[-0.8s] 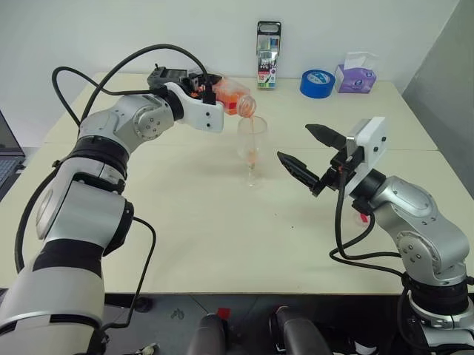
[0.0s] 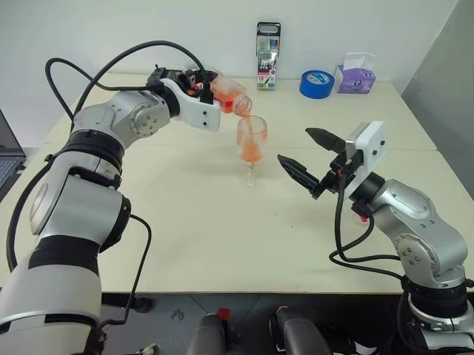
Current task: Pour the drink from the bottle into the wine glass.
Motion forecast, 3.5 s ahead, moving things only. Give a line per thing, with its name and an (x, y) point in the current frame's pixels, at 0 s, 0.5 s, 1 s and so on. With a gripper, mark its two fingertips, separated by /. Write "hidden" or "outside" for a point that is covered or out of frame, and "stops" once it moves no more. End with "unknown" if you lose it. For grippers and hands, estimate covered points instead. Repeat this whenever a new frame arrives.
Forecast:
clear plastic drink bottle: (216, 88) (216, 84) (215, 84) (198, 93) (178, 105) (157, 117) (160, 145) (165, 147)
left gripper: (218, 74)/(210, 97) (218, 69)/(210, 92) (216, 69)/(208, 92) (196, 85)/(197, 100) (170, 105)/(183, 111) (144, 126)/(170, 122) (146, 149)/(171, 146) (153, 154)/(179, 153)
right gripper: (305, 129)/(278, 155) (305, 129)/(277, 155) (306, 128)/(277, 154) (302, 141)/(276, 170) (298, 158)/(275, 189) (293, 175)/(274, 209) (293, 168)/(273, 200) (290, 172)/(270, 203)

